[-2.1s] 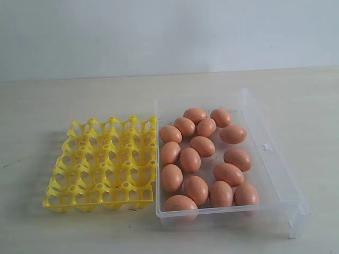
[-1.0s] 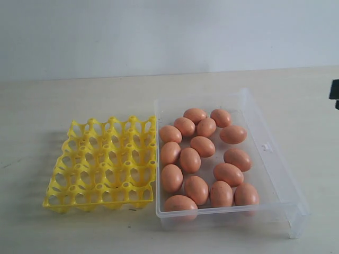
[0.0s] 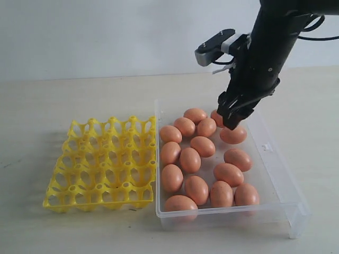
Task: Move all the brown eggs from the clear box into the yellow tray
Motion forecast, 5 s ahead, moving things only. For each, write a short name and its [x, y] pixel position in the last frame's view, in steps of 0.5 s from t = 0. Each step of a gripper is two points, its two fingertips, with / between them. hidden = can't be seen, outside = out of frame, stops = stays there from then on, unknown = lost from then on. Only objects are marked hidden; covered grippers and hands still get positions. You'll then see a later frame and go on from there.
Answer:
brown egg: [233, 134] [233, 134] [233, 134] [233, 140] hidden [81, 74] [71, 87] [67, 104] [72, 118] [75, 126] [75, 126]
robot's right gripper: [228, 126]/[248, 106] [221, 142]/[238, 122] [218, 141]/[235, 122] [225, 146]/[237, 133] [175, 68]/[194, 57] [100, 66]/[122, 58] [59, 101]/[80, 97] [63, 108]/[82, 103] [67, 111]/[87, 106] [153, 63]/[153, 63] [237, 132]/[248, 125]

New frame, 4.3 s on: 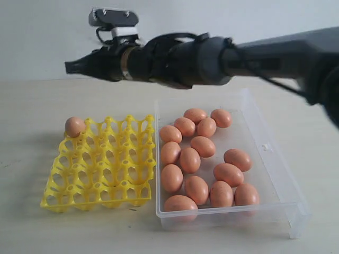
brown egg: [237, 160] [237, 160] [237, 160] [217, 148] [168, 119] [118, 89] [90, 96] [87, 107] [93, 119] [95, 124] [95, 124]
brown egg: [228, 175] [229, 175] [230, 175] [231, 176] [232, 177] stops
brown egg: [246, 197] [246, 197] [246, 197] [247, 198] [248, 201] [250, 203] stops
robot's right gripper: [92, 60]/[93, 60] [222, 110]/[223, 109] [223, 152]/[248, 137] [221, 168]/[239, 156] [197, 116]/[217, 106] [107, 82]/[127, 73] [76, 96]/[95, 93] [75, 110]/[92, 106] [78, 99]/[90, 98] [132, 35]/[132, 35] [248, 107]/[249, 107]

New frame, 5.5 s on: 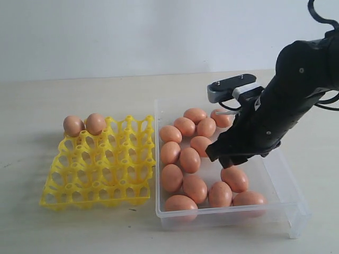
brown egg: [235, 179] [235, 180] hidden hidden hidden [117, 112] [117, 120] stops
robot's right gripper: [222, 163]/[244, 153] [216, 180]/[242, 168] [201, 137]/[221, 129] [126, 82]/[147, 79] [100, 86]/[119, 85] [104, 105]/[123, 103] [115, 103]/[133, 100] [204, 135]/[204, 135] [189, 133]/[212, 126] [190, 145]/[210, 136] [191, 151]/[210, 143]

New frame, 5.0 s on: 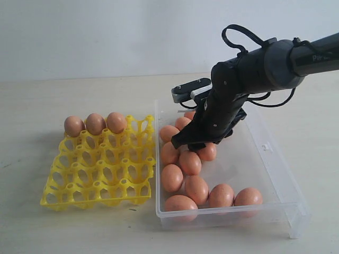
brown egg: [205, 150] [178, 82] [145, 92] [134, 106] [135, 110] [138, 120] stops
brown egg: [190, 163] [189, 163] [189, 162] [189, 162] [189, 162] [189, 162] [189, 162] [189, 162] [191, 165] [197, 171] [205, 173]
robot's right gripper: [191, 151]/[210, 143] [165, 68]/[186, 62] [127, 80]/[147, 78] [121, 99]/[139, 97] [122, 103]/[140, 100] [145, 91]/[163, 87] [220, 122]/[220, 122] [191, 142]/[213, 136] [181, 152]/[201, 147] [178, 167]/[198, 162] [176, 168]/[200, 160]

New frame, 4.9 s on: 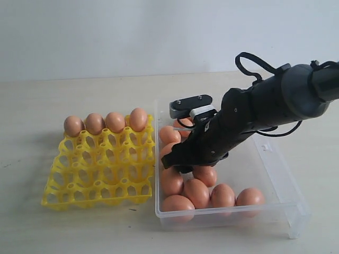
brown egg: [204, 174] [207, 171] hidden hidden hidden hidden hidden hidden [71, 138] stops
robot's right gripper: [176, 168]/[200, 160] [178, 159]/[203, 148] [187, 169]/[211, 156] [191, 172]/[210, 161] [135, 89]/[157, 78] [57, 97]/[81, 89] [46, 115]/[69, 110] [62, 127]/[89, 119] [212, 133]/[227, 125] [188, 181]/[216, 173] [182, 196]/[205, 188]

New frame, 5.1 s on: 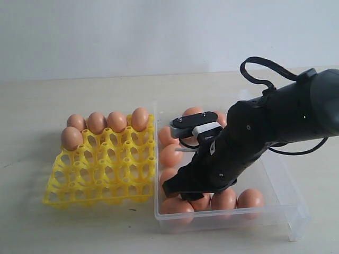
brown egg: [198, 197] hidden hidden hidden [94, 137] stops
brown egg: [251, 203] [236, 197] [221, 190] [222, 191] [221, 191] [221, 191] [221, 191] [224, 192] hidden [108, 104] [110, 121]
brown egg: [224, 202] [209, 199] [201, 199] stops
robot's right gripper: [182, 196]/[205, 187] [157, 95]/[180, 87] [94, 97]/[116, 90] [81, 110]/[102, 106] [78, 125]/[105, 118] [149, 82]/[165, 73] [200, 176]/[222, 162] [206, 186]/[228, 173] [167, 109]/[190, 100] [101, 100]/[121, 93] [99, 121]/[117, 114]

